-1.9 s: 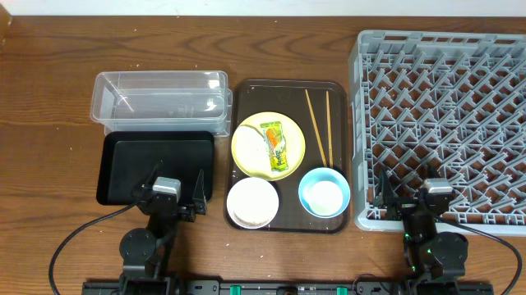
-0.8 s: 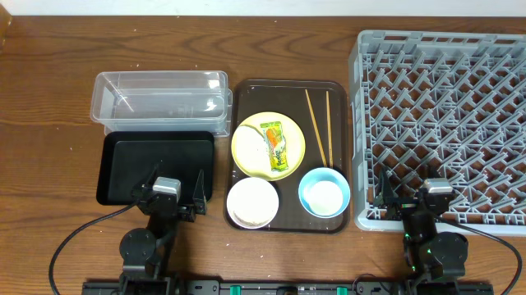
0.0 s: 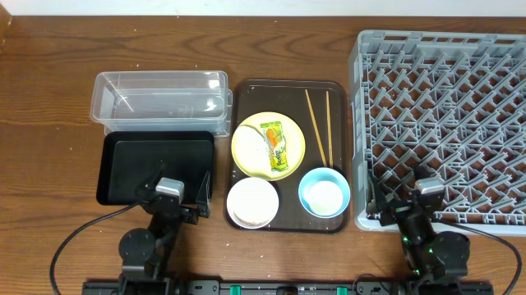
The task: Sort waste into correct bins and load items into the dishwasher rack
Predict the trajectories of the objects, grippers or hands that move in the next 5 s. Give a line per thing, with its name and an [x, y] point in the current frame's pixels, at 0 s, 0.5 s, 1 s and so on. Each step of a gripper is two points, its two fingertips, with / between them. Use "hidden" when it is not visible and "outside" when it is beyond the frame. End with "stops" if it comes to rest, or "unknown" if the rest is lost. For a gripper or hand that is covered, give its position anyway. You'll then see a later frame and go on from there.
white bowl: [252, 202] [252, 202] [252, 202] [252, 202] [251, 199] [239, 182] [215, 163] [192, 154] [185, 146] [192, 151] [216, 162]
yellow plate: [268, 146] [268, 146] [268, 146] [268, 146] [276, 129] [282, 118] stops
green and orange snack wrapper: [275, 147] [275, 147] [275, 147] [275, 147] [281, 129] [285, 117] stops
crumpled white napkin: [252, 145] [252, 145] [252, 145] [252, 145] [260, 134] [265, 127] stops
rice: [252, 204] [252, 204] [252, 204] [252, 204] [251, 201] [239, 184] [208, 172] [177, 174] [173, 172] stops
robot's left gripper: [167, 158]/[210, 172] [188, 149]/[226, 164] [232, 148]/[259, 157] [266, 185]/[288, 190] [286, 196]/[287, 196] [283, 194]/[284, 194] [224, 139]/[225, 139] [178, 127]/[178, 126] [174, 122]/[174, 122] [173, 126]/[173, 126] [225, 146]/[225, 146]
robot's right gripper: [370, 175]/[412, 167] [375, 164]/[418, 160] [353, 150]/[389, 146] [352, 151]/[388, 147] [352, 153]/[388, 149] stops

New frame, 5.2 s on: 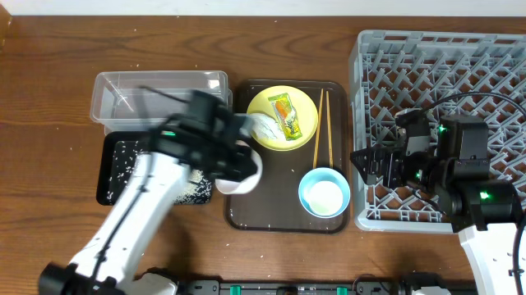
white bowl: [237, 168] [268, 195] stops
white cup: [325, 197] [325, 197] [320, 184] [314, 164] [316, 148] [342, 142] [368, 135] [441, 153] [438, 176] [431, 182] [431, 182]
robot's left gripper: [262, 161]/[263, 161] [274, 169]/[297, 174] [307, 178]/[328, 185] [323, 183]/[323, 183] [293, 143]/[293, 143] [294, 150]/[294, 150] [289, 150]/[295, 150] [262, 156]/[279, 155] [260, 156]/[278, 155] [257, 128]/[277, 131] [278, 117]/[300, 124]
robot's right gripper: [352, 156]/[388, 153] [352, 157]/[388, 154] [352, 157]/[388, 154] [352, 159]/[388, 156] [332, 158]/[354, 134] [305, 177]/[310, 145] [332, 153]/[344, 138] [455, 159]/[476, 175] [431, 162]/[458, 188] [416, 129]/[443, 148] [385, 133]/[414, 143]

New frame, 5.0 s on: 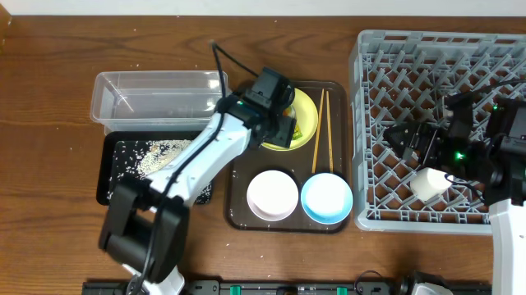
green and orange snack wrapper: [285, 117] [285, 117] [286, 119] [241, 107] [204, 98] stops
crumpled white napkin: hidden [265, 127] [265, 127] [265, 127] [265, 127] [265, 127] hidden hidden hidden [175, 108] [175, 108]
robot's left gripper: [279, 119]/[300, 126] [283, 104]/[304, 109] [291, 112]/[296, 113] [249, 59]/[250, 59] [208, 70]/[230, 68] [259, 113]/[281, 118] [275, 100]/[276, 100] [179, 78]/[208, 76] [172, 69]/[213, 72] [138, 80]/[191, 88] [117, 106]/[175, 114]
robot's right gripper: [386, 133]/[415, 143] [378, 136]/[409, 145] [378, 139]/[408, 148] [378, 140]/[408, 149] [378, 139]/[408, 148] [378, 140]/[409, 149] [378, 140]/[409, 150] [378, 140]/[409, 149] [388, 128]/[425, 137] [391, 122]/[427, 132] [391, 122]/[427, 132]

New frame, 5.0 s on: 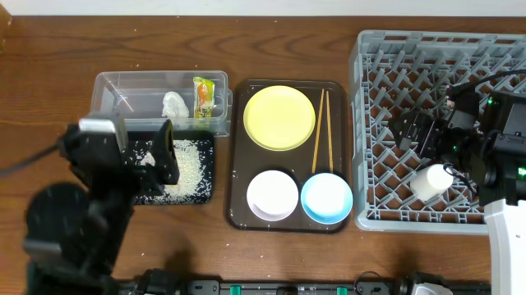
white bowl: [272, 195] [272, 195] [272, 195] [272, 195] [272, 195] [272, 195] [271, 194] [288, 176] [385, 106] [479, 91] [453, 105]
robot's left gripper: [117, 106]/[175, 114] [141, 143]/[189, 150] [152, 155]/[199, 162] [160, 160]/[204, 167] stops
robot's right gripper: [391, 122]/[427, 132] [391, 121]/[428, 132] [391, 122]/[428, 132] [391, 122]/[428, 132] [391, 117]/[425, 131] [311, 169]/[342, 161] [282, 181]/[301, 172] [288, 175]/[288, 175] [440, 108]/[440, 108] [498, 101]/[498, 101] [443, 105]/[453, 104]

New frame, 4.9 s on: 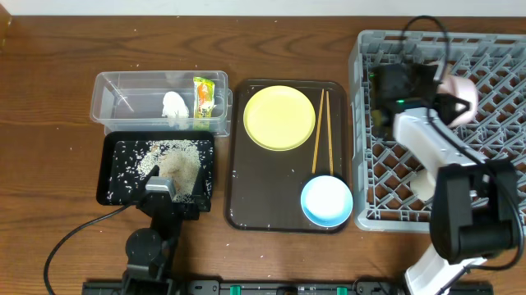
white bowl: [458, 100] [431, 126] stops
yellow plate: [279, 118] [279, 118] [279, 118] [279, 118] [279, 118] [279, 118] [279, 118] [279, 118] [279, 118] [276, 119] [305, 126]
light blue bowl: [326, 202] [326, 202] [326, 202] [321, 195] [370, 114] [507, 95] hidden [485, 135] [471, 146] stops
robot's right gripper: [464, 105]/[467, 105] [383, 116]/[414, 107] [315, 171]/[336, 156] [329, 187]/[332, 185] [369, 122]/[369, 122] outside outside [470, 111]/[500, 116] [335, 111]/[362, 108] [287, 143]/[304, 149] [295, 142]/[295, 142]

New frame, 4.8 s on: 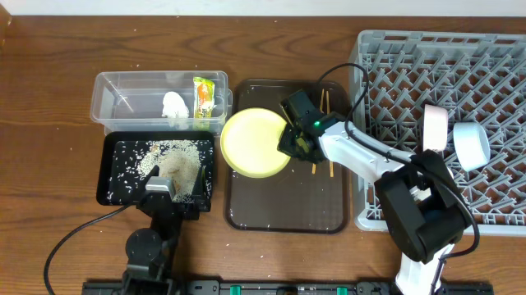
yellow plate: [256, 143] [377, 100] [499, 58] [494, 58] [466, 67] stops
wooden chopstick: [318, 131] [318, 131] [318, 131] [318, 131] [318, 131] [318, 131] [318, 131] [321, 127] [358, 108] hidden hidden
robot's right gripper: [292, 149]/[292, 149] [361, 93]/[361, 93] outside [520, 78]/[520, 78] [459, 60]/[489, 56] [317, 106]/[343, 92] [304, 146]/[319, 145] [311, 148]/[311, 148] [366, 107]/[366, 107] [351, 125]/[369, 123] [316, 133]/[333, 129]

